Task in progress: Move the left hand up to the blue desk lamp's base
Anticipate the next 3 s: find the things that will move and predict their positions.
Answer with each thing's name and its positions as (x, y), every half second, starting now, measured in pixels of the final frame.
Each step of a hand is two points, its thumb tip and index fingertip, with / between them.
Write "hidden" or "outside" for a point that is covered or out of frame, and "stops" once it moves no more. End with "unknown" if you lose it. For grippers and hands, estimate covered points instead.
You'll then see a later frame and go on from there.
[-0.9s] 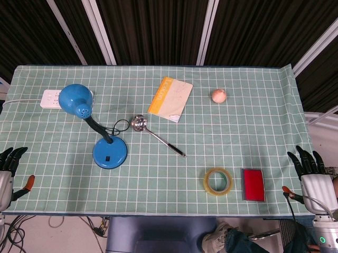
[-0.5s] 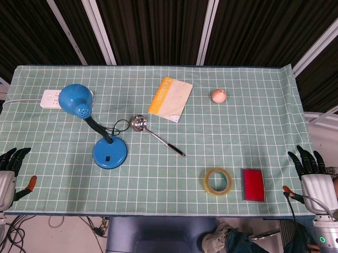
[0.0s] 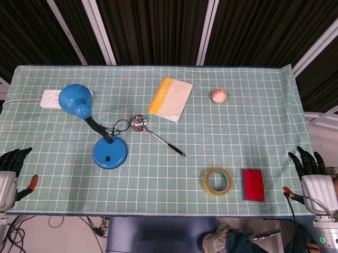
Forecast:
left robot hand: (36, 176)/(32, 148) (45, 171)/(52, 149) (83, 173)/(93, 156) (94, 172)/(105, 157) (97, 173)/(108, 158) (96, 173)/(107, 159) (75, 170)/(81, 150)

